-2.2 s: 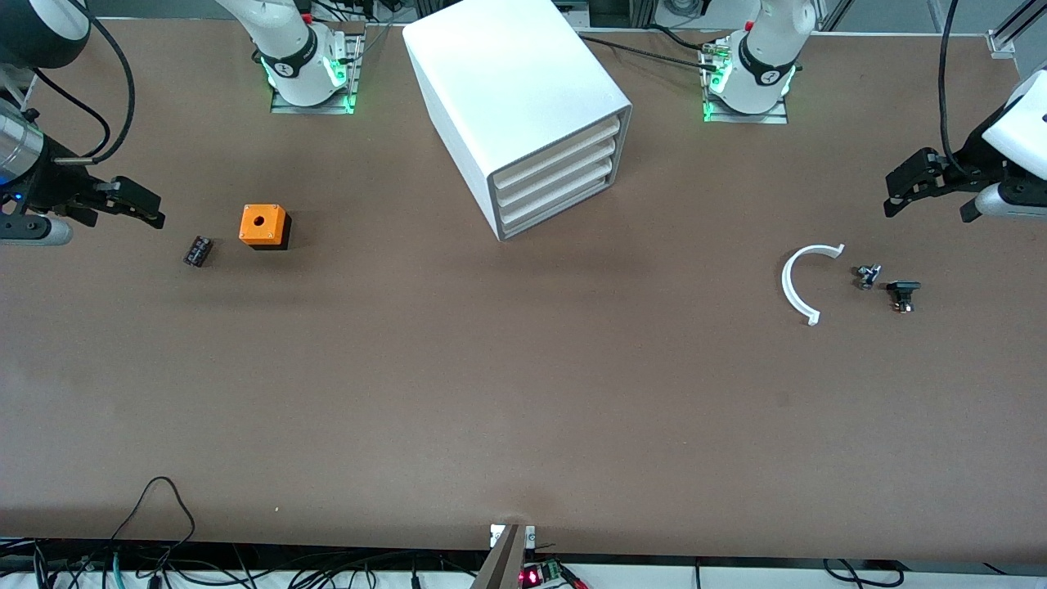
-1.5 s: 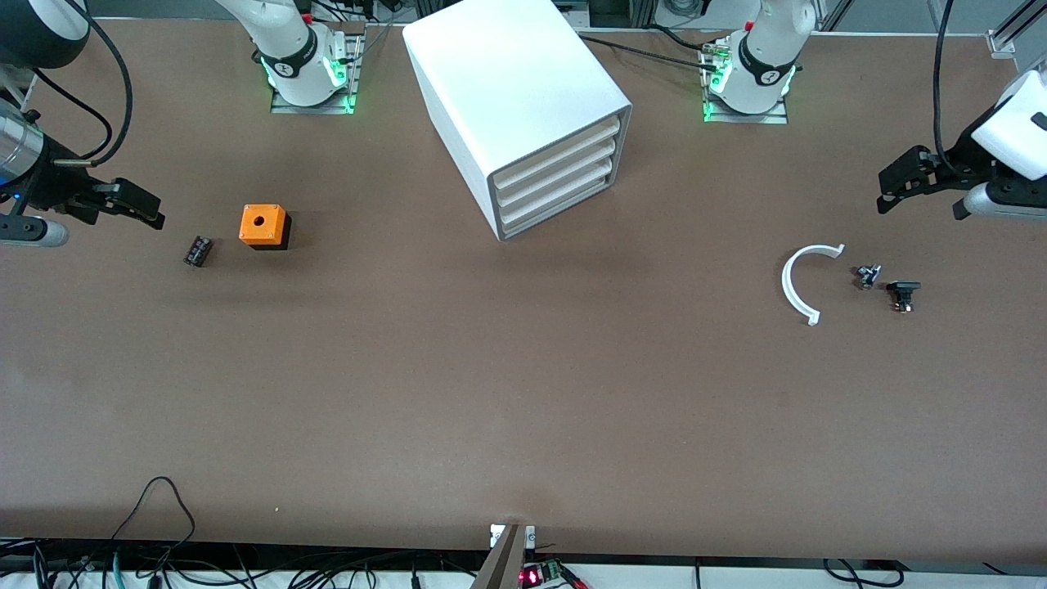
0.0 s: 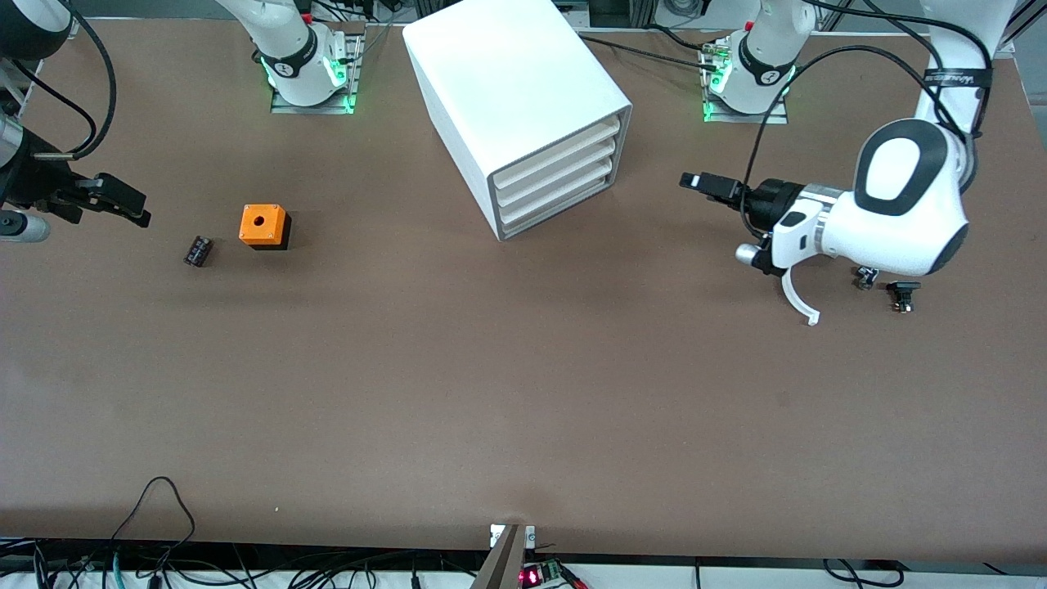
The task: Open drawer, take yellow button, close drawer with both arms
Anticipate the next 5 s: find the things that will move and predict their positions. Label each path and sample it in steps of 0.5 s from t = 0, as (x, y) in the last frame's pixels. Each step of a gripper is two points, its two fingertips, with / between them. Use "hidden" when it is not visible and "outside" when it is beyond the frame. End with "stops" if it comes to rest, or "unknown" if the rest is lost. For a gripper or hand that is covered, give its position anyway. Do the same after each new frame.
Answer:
white drawer: (532, 108) (532, 108) (532, 108) (532, 109) (544, 128) (578, 179) (586, 190) stops
robot's left gripper: (683, 179)/(708, 193) (624, 169)/(648, 182) (581, 148)/(604, 159) (577, 141)/(590, 147) (583, 158)/(591, 162) (632, 215)/(639, 216) (683, 254)/(699, 256) (779, 281)/(792, 283) (858, 248)/(899, 256) (851, 210)/(913, 205) (872, 213)/(937, 205)
robot's right gripper: (81, 218)/(144, 222) (83, 217)/(146, 220) (87, 218)/(149, 222) (87, 218)/(149, 222) (87, 218)/(149, 221) (87, 218)/(150, 221) (87, 218)/(150, 221) (114, 227)/(174, 228) (263, 239)/(322, 220) (448, 235)/(490, 196) (518, 264)/(523, 213)

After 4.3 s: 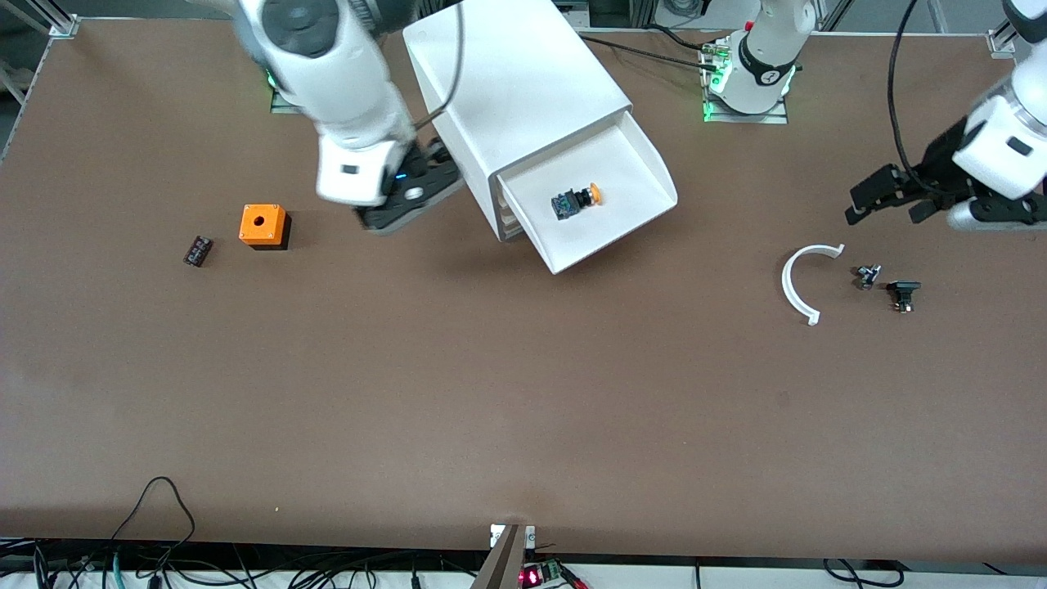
yellow push button with black body: (576, 200) (576, 200) (576, 200) (576, 200) (576, 200) (576, 200) (576, 200) (581, 198) (582, 205) (519, 263) (372, 334)
robot's left gripper: (850, 218)/(909, 216) (868, 213)/(933, 205) (877, 213)/(942, 205) (879, 214)/(943, 205) (881, 214)/(945, 205) (885, 214)/(949, 204) (885, 213)/(949, 203) (886, 213)/(950, 203) (884, 212)/(946, 202) stops
robot's right gripper: (395, 228)/(445, 195) (496, 267)/(515, 217) (556, 233)/(550, 184) (561, 237)/(553, 191) (565, 238)/(556, 193) (569, 234)/(559, 190) (568, 230)/(560, 201) (571, 220)/(565, 201) (572, 224)/(571, 204) (506, 266)/(520, 246) (347, 323)/(373, 316)

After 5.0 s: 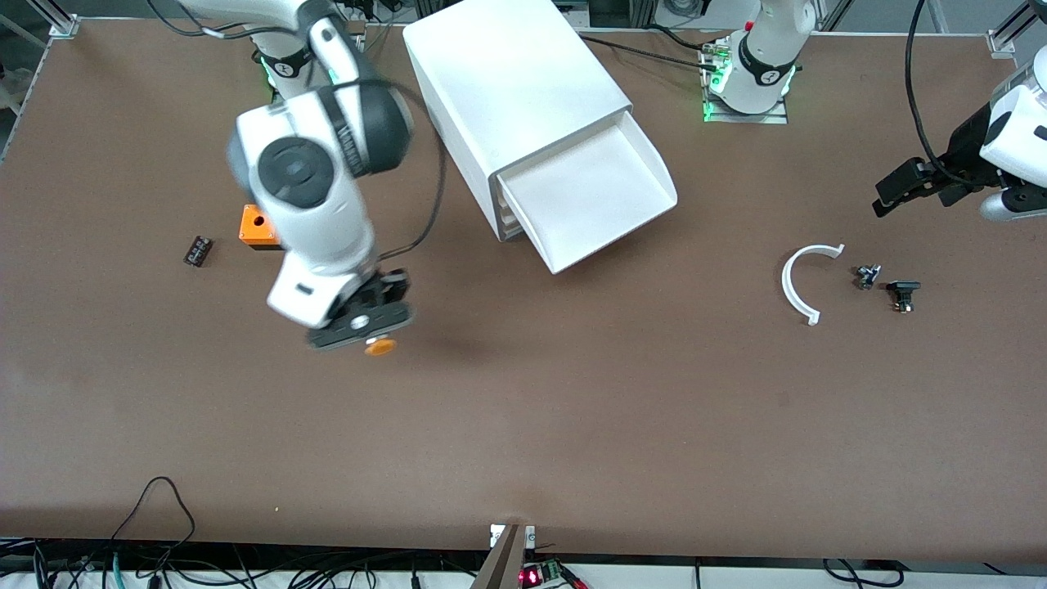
white drawer: (586, 190) (586, 190) (586, 190) (586, 190) (578, 181) (551, 140) (535, 115) stops
yellow push button with black body: (376, 334) (247, 331) (248, 321) (254, 305) (253, 299) stops
robot's left gripper: (878, 211)/(939, 202) (798, 237)/(850, 220) (728, 267)/(770, 246) (661, 275)/(696, 252) (617, 247)/(654, 226) (573, 207)/(614, 195) (552, 179)/(594, 171) (572, 203)/(613, 191) (715, 288)/(755, 270) (813, 236)/(867, 222) (852, 219)/(909, 209)
robot's right gripper: (353, 322)/(379, 315) (230, 313)/(253, 312) (240, 310)/(260, 307) (244, 292)/(263, 288) (232, 295)/(260, 285) (219, 305)/(266, 296) (215, 295)/(268, 296) (169, 268)/(234, 270) (120, 249)/(185, 258) (105, 229)/(170, 240) (93, 208)/(156, 215)

